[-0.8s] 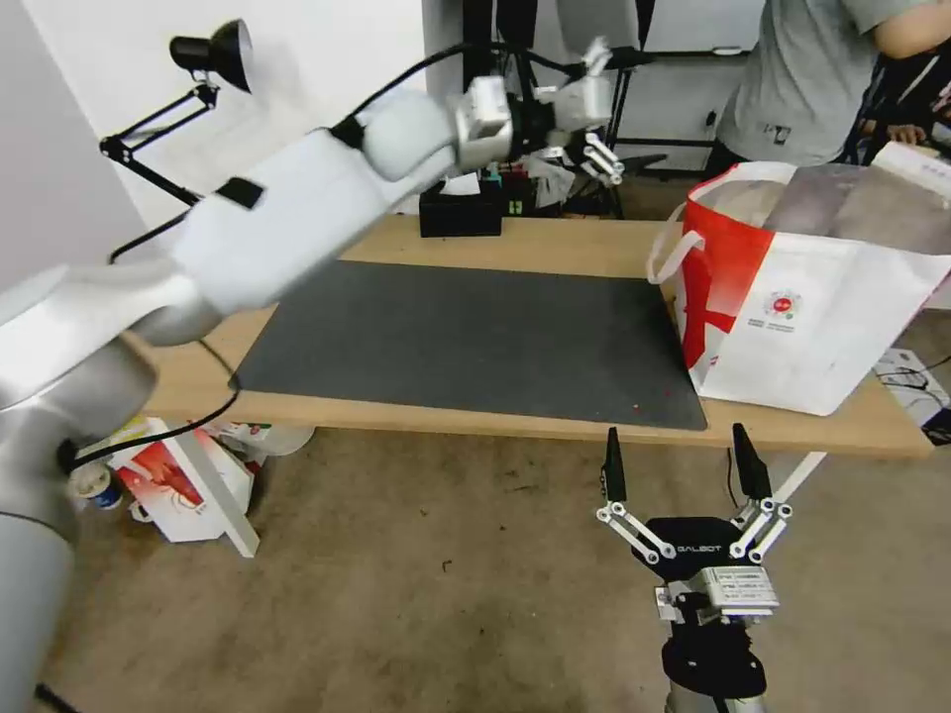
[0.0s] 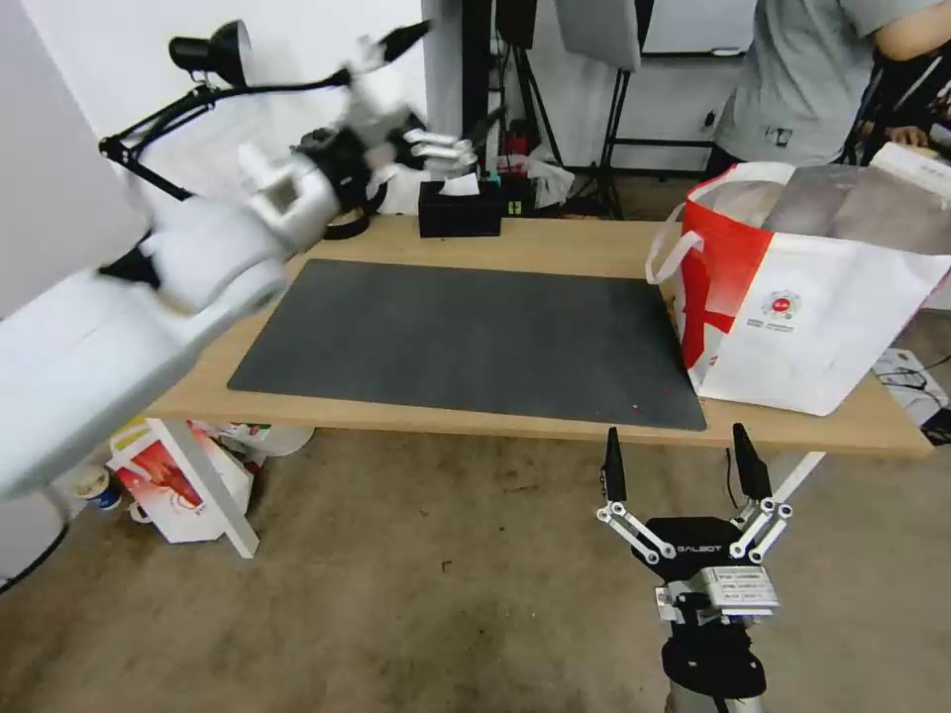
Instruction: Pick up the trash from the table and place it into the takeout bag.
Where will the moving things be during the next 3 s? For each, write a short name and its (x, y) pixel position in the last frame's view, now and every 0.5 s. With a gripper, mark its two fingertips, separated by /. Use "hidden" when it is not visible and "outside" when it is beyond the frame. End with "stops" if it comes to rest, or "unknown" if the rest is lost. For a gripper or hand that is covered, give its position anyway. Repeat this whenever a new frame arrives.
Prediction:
robot's left gripper: (407, 35)/(481, 114) (272, 75)/(376, 143) (142, 129)/(268, 174) (115, 219)/(241, 250) (106, 287)/(235, 307) (173, 357)/(287, 374) (199, 382)/(308, 400)

